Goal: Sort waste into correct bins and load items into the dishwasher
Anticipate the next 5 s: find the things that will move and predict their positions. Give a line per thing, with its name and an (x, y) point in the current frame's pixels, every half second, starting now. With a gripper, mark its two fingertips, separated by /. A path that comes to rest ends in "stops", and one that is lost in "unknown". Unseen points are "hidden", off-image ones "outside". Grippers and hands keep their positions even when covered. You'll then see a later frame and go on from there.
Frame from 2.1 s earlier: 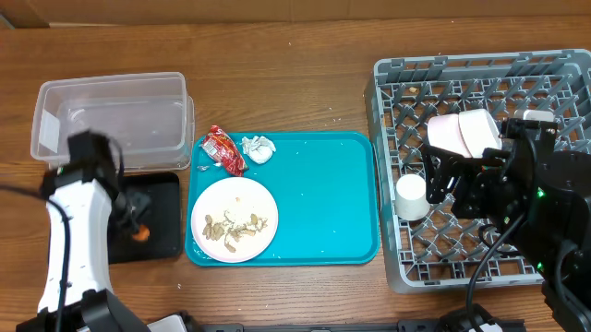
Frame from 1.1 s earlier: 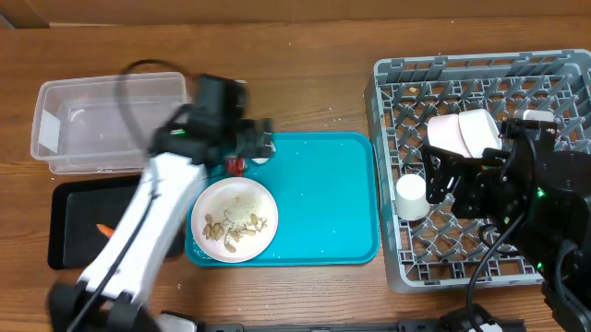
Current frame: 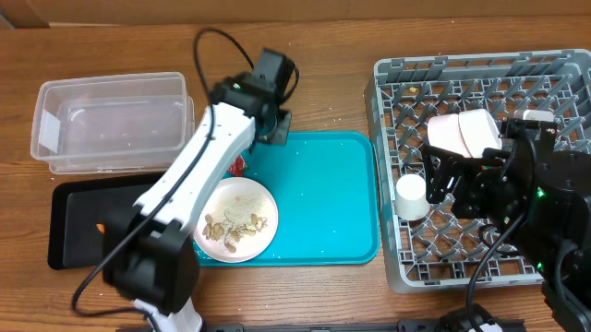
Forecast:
red snack wrapper: (223, 151) (223, 151) (223, 151) (223, 151) (226, 150) (177, 141) (139, 135) stops
robot's left gripper: (264, 126)/(265, 126) (159, 113)/(171, 108) (209, 129)/(238, 124) (220, 156)/(245, 148) (238, 156)/(238, 156) (203, 104)/(203, 104) (144, 146)/(163, 131) (231, 142)/(258, 140) (268, 216)/(285, 218) (268, 217)/(277, 219) (270, 216)/(271, 216)

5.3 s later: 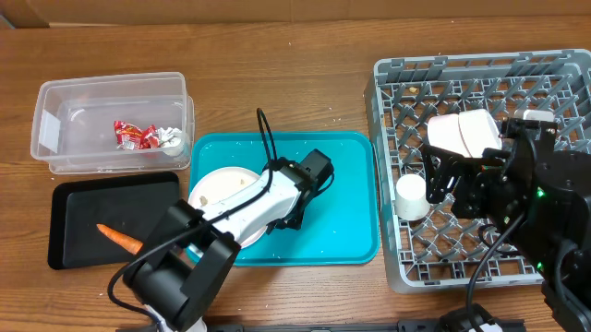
pale pink plate: (231, 209) (201, 198) (171, 186) (148, 174) (139, 164) (131, 182) (139, 181) stops
peanut shells and rice scraps: (230, 216) (200, 205) (171, 195) (153, 190) (144, 189) (139, 219) stops
robot's left gripper: (267, 218)/(268, 218) (274, 199)/(274, 199) (212, 174)/(212, 174) (175, 152)/(175, 152) (167, 133)/(167, 133) (147, 166)/(147, 166) (162, 158)/(162, 158) (159, 167)/(159, 167) (156, 164)/(156, 164) (152, 170)/(152, 170) (160, 168)/(161, 168)

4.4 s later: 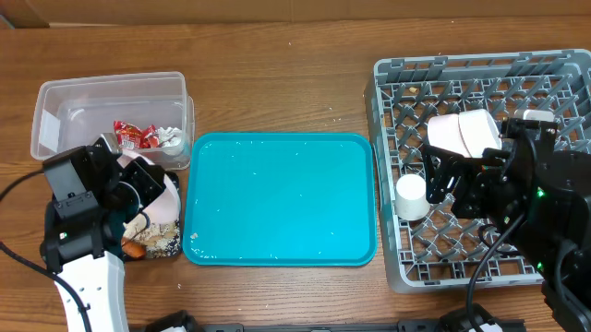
pale pink plate: (141, 186) (137, 183) (145, 184) (186, 168) (274, 126) (363, 85) (398, 123) (405, 131) (410, 120) stops
robot's left gripper: (159, 169)/(160, 169) (157, 168)/(157, 168) (168, 171)/(168, 170) (183, 149)/(184, 149) (274, 122)/(274, 122) (368, 114)/(368, 114) (400, 125)/(401, 125) (361, 113)/(385, 110) (208, 106)/(258, 94) (125, 131)/(189, 116) (133, 126)/(195, 112)
robot's right gripper: (427, 150)/(484, 152) (427, 150)/(484, 152) (427, 150)/(484, 152) (427, 150)/(484, 152) (427, 150)/(484, 152) (427, 150)/(484, 152) (427, 150)/(484, 152) (427, 150)/(484, 152) (427, 150)/(484, 152) (427, 150)/(484, 152) (454, 156)/(514, 161)

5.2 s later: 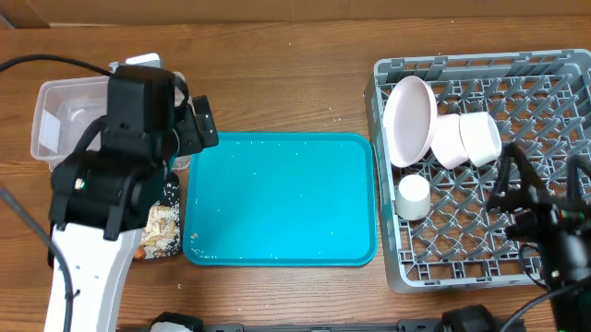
robot's left gripper: (140, 124)/(200, 111) (158, 122)/(213, 112) (172, 126)/(223, 120) (181, 133)/(229, 128) (186, 134)/(233, 130) (187, 130)/(243, 130) (138, 167)/(192, 156) (130, 198)/(181, 186) (148, 200)/(194, 190) stops
robot's right gripper: (509, 145)/(570, 157) (458, 186)/(513, 188) (432, 180)/(481, 180) (425, 184)/(472, 185) stops

